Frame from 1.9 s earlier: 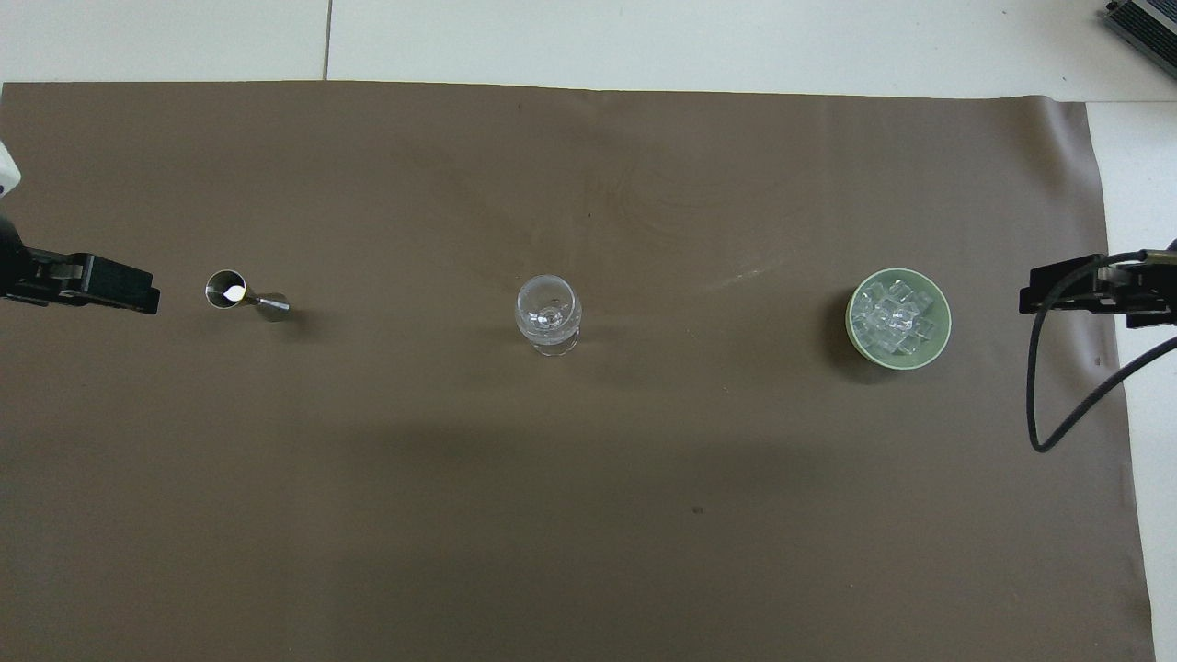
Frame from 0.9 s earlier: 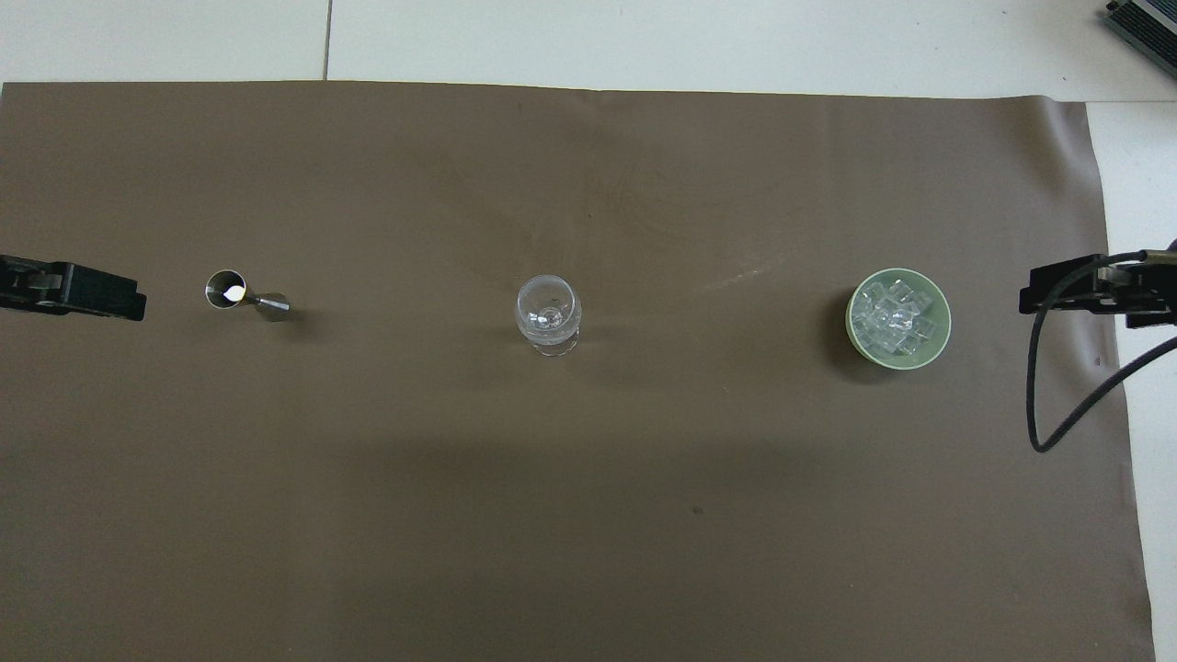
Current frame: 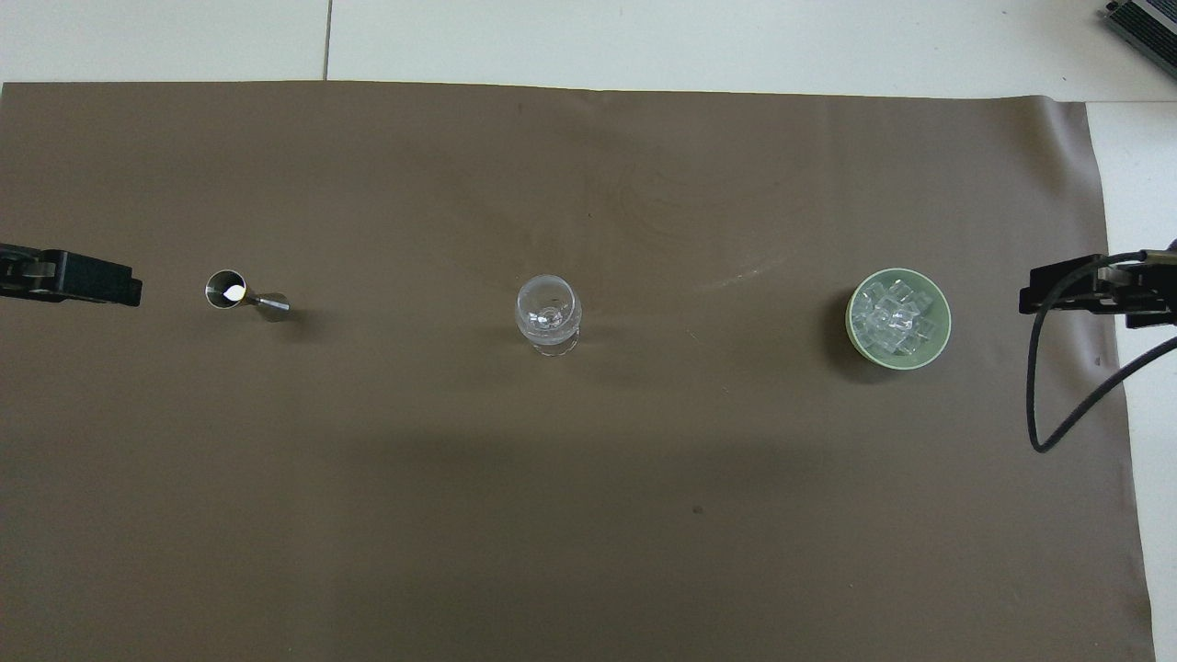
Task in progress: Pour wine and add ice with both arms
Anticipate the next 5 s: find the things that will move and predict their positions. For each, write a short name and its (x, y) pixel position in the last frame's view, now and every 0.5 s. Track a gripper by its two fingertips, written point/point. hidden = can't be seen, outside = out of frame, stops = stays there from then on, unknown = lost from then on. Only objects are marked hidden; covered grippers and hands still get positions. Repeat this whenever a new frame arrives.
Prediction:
robot's left gripper: (129, 291)/(24, 284) (135, 283)/(30, 276) (154, 228)/(54, 222) (181, 182)/(89, 177) (196, 154)/(109, 150) (180, 144)/(99, 148) (177, 156)/(107, 179) (176, 175)/(117, 213) (161, 188)/(114, 238) (164, 203)/(128, 264) (160, 223)/(139, 293)

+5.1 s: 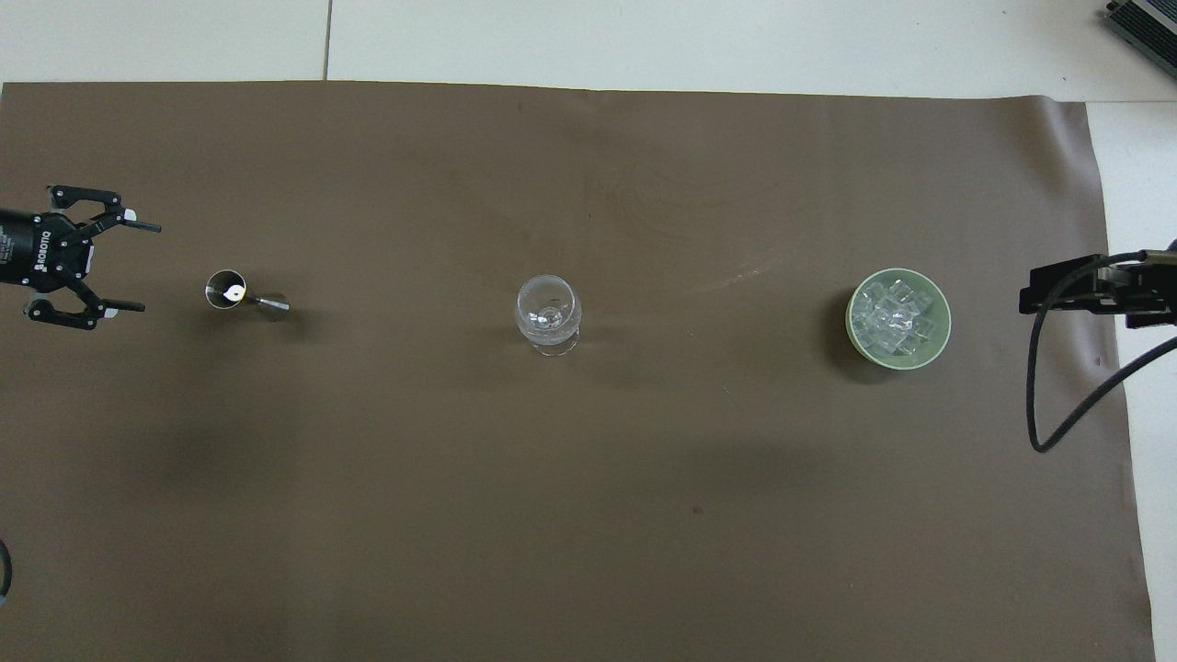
robot's left gripper: (155, 230)/(141, 301) (156, 252)/(157, 323) (180, 277)/(193, 344) (189, 287)/(208, 351) (189, 285)/(210, 348) (180, 290)/(200, 354) (208, 286)/(226, 348) (220, 272)/(241, 332) (252, 264)/(272, 324) stops

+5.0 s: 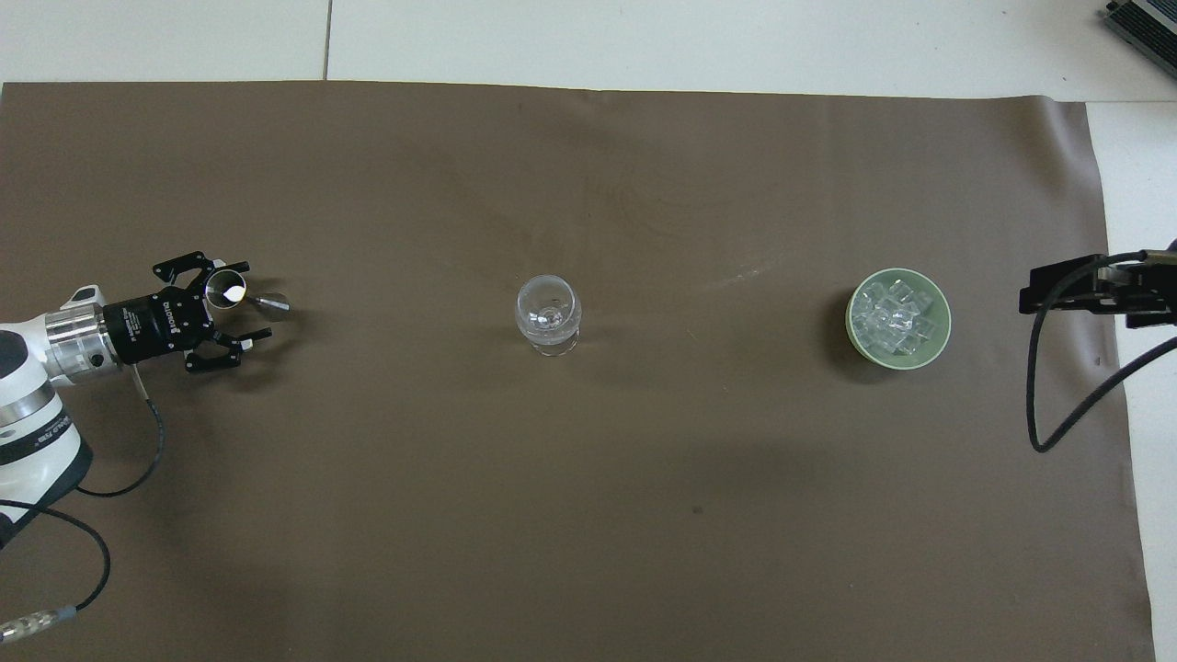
robot's left gripper: (248, 266)/(269, 326) (235, 271)/(257, 331) (236, 272)/(257, 332) (233, 264)/(257, 323) (235, 263)/(260, 322) (238, 266)/(264, 322) (239, 265)/(265, 317) (240, 266)/(265, 315) (245, 270)/(264, 306) (252, 280)/(258, 292) (246, 275)/(252, 287)

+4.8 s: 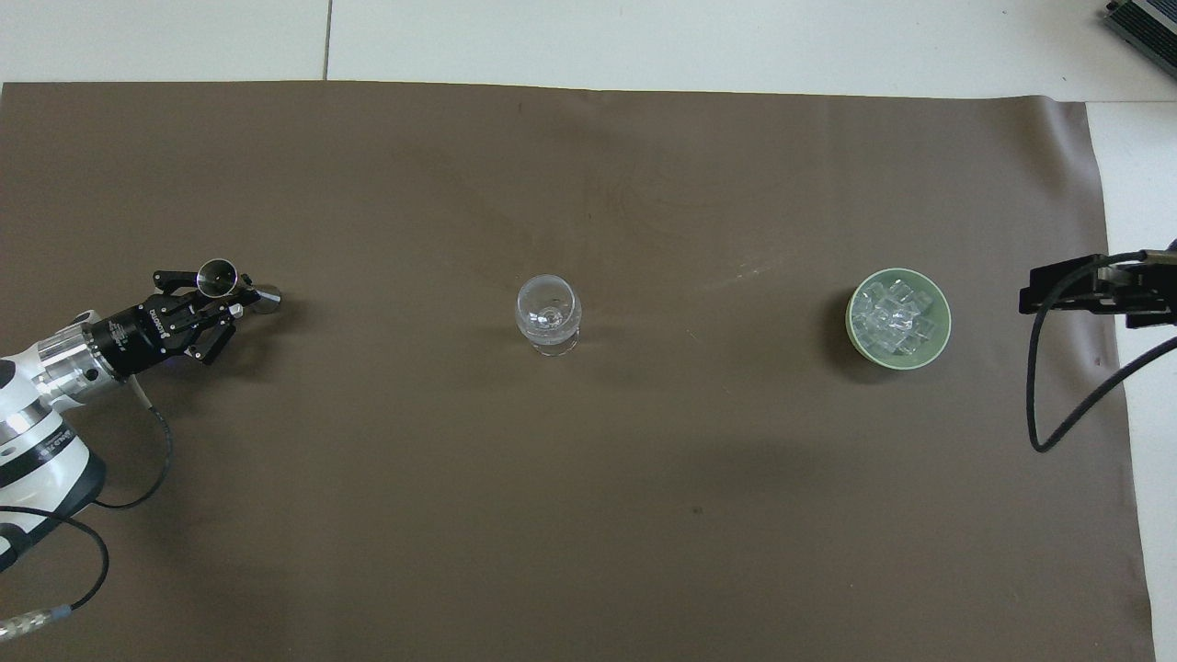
steel jigger: (237, 285) (232, 272) (252, 265) (276, 257) (308, 241) (330, 217) (368, 202) (396, 207) (452, 224) (476, 236) (496, 252)
robot's left gripper: (249, 278)/(255, 290) (243, 264)/(249, 276) (264, 259)/(270, 271) (287, 251)/(293, 264) (323, 237)/(328, 250) (336, 212)/(342, 226) (378, 195)/(385, 209) (400, 197)/(407, 214) (455, 218)/(461, 235) (472, 227)/(478, 244) (493, 239)/(499, 256)

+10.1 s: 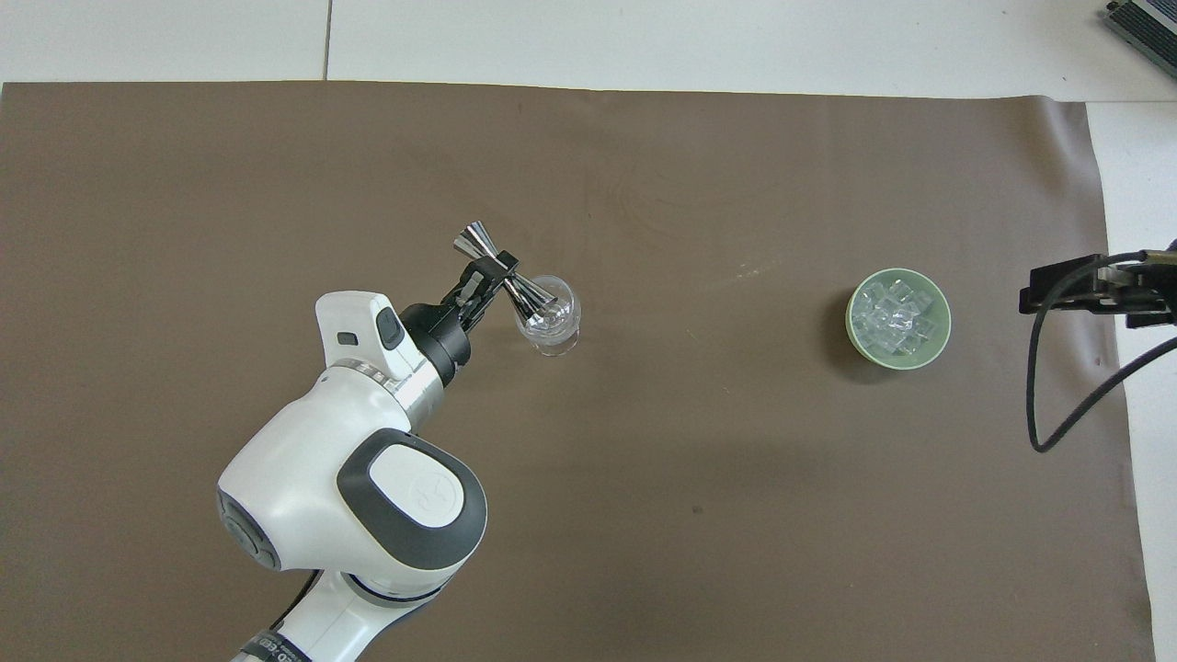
steel jigger: (508, 274) (511, 276) (515, 278) (513, 270) (496, 243) (456, 225) (408, 226) (379, 244) (353, 251) (291, 268) (254, 267)
robot's left gripper: (507, 254)/(500, 264) (520, 261)/(512, 271) (517, 254)/(508, 263) (516, 241)/(510, 252) (496, 222)/(496, 237) (445, 199)/(449, 215) (391, 204)/(397, 220) (369, 223)/(375, 238) (352, 233)/(357, 249) (296, 249)/(300, 266) (261, 265)/(265, 281)

